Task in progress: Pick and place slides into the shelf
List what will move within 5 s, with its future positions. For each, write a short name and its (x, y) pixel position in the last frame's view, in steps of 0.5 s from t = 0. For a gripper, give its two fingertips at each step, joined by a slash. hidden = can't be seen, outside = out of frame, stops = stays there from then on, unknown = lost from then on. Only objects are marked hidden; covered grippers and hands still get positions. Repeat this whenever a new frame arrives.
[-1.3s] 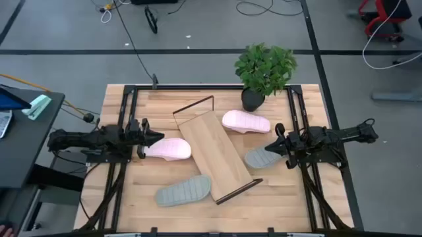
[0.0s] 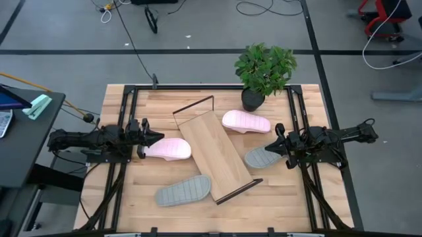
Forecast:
robot's left gripper: (164, 135)/(164, 136) (164, 135)/(164, 136) (164, 135)/(164, 136) (164, 135)/(164, 136) (164, 135)/(164, 136) (164, 135)/(164, 136) (162, 126)/(162, 127) (164, 121)/(164, 122) (170, 107)/(170, 108) (172, 108)/(172, 108) (174, 115)/(175, 117)
robot's right gripper: (265, 149)/(265, 148) (265, 149)/(265, 148) (265, 149)/(265, 148) (265, 149)/(265, 148) (265, 148)/(265, 147) (265, 148)/(265, 147) (264, 134)/(264, 134) (263, 127)/(263, 126) (268, 124)/(269, 123) (271, 126)/(271, 125) (274, 146)/(274, 145)

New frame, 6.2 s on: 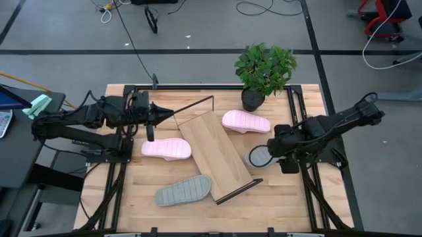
robot's right gripper: (277, 163)/(275, 148) (279, 169)/(277, 156) (275, 168)/(272, 156) (270, 168)/(269, 155) (267, 165)/(268, 154) (269, 163)/(269, 162) (277, 158)/(277, 158) (278, 157)/(278, 156) (279, 161)/(280, 153) (276, 163)/(276, 148) (280, 162)/(277, 147)

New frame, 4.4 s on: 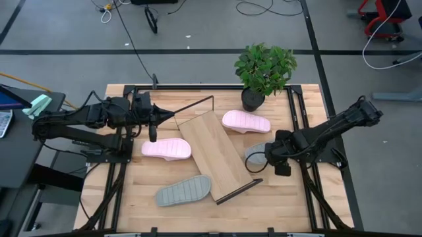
gray slide sandal: (269, 151) (269, 151) (268, 151) (268, 151) (268, 151) (267, 152) (260, 145) (248, 118) (240, 100) (236, 87) (238, 77)
robot's left gripper: (175, 113)/(175, 114) (179, 116)/(179, 117) (179, 116)/(179, 117) (179, 116)/(179, 117) (179, 116)/(179, 117) (179, 116)/(179, 117) (179, 116)/(179, 117) (179, 116)/(179, 117) (181, 110)/(181, 112) (186, 111)/(186, 116) (194, 100)/(197, 104)
robot's right gripper: (276, 163)/(277, 149) (278, 162)/(275, 147) (282, 161)/(279, 147) (276, 162)/(276, 149) (275, 160)/(276, 153) (278, 162)/(278, 160) (272, 158)/(272, 155) (251, 133)/(251, 132) (243, 113)/(243, 111) (232, 107)/(231, 106) (233, 94)/(232, 94)

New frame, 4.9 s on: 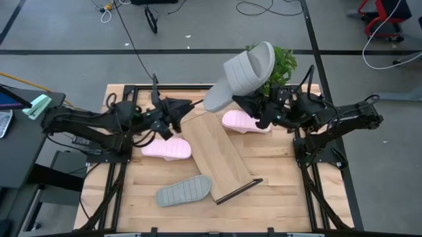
gray slide sandal: (239, 77) (235, 76) (232, 78) (230, 79) (229, 80) (230, 79) (230, 78) (229, 84) (227, 104) (225, 123) (232, 142)
robot's left gripper: (192, 102)/(195, 106) (199, 102)/(203, 108) (197, 100)/(202, 107) (198, 102)/(203, 109) (198, 99)/(202, 106) (203, 109)/(206, 114) (204, 107)/(206, 110) (201, 100)/(203, 102) (197, 109)/(198, 112) (198, 140)/(198, 143) (212, 157)/(212, 160)
robot's right gripper: (234, 96)/(234, 95) (230, 93)/(229, 93) (227, 94)/(226, 93) (225, 94)/(225, 94) (226, 95)/(225, 95) (226, 95)/(225, 95) (225, 96)/(225, 96) (221, 108)/(221, 103) (246, 111)/(244, 105) (267, 111)/(266, 105) (268, 120)/(267, 114)

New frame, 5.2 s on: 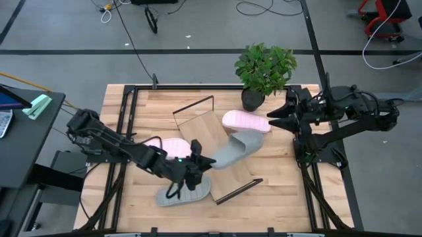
gray slide sandal: (237, 149) (230, 169) (228, 175) (229, 170) (231, 172) (233, 175) stops
robot's left gripper: (215, 161)/(215, 164) (211, 175)/(210, 177) (208, 182)/(206, 184) (212, 174)/(210, 176) (213, 179)/(211, 181) (213, 184)/(211, 186) (213, 185)/(210, 188) (213, 185)/(210, 189) (214, 182)/(210, 187) (213, 182)/(208, 189) (212, 180)/(206, 189)
robot's right gripper: (269, 123)/(267, 116) (264, 126)/(263, 119) (248, 133)/(248, 126) stops

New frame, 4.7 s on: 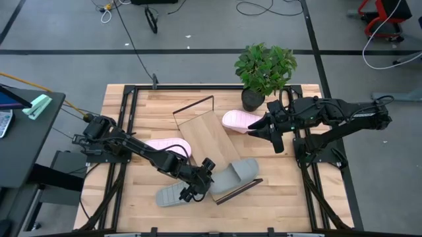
gray slide sandal: (183, 191) (183, 191) (183, 191) (183, 191) (183, 192) (183, 191) (184, 191) (184, 191) (184, 191) (181, 194) (176, 196)
robot's left gripper: (214, 181)/(208, 190) (207, 178)/(201, 188) (190, 174)/(187, 185) (177, 179)/(176, 189) (175, 185)/(175, 192) (173, 185)/(173, 193) (175, 185)/(175, 192) (174, 187)/(174, 190) (173, 188)/(174, 190) (169, 193)/(169, 194) (165, 198)/(165, 200)

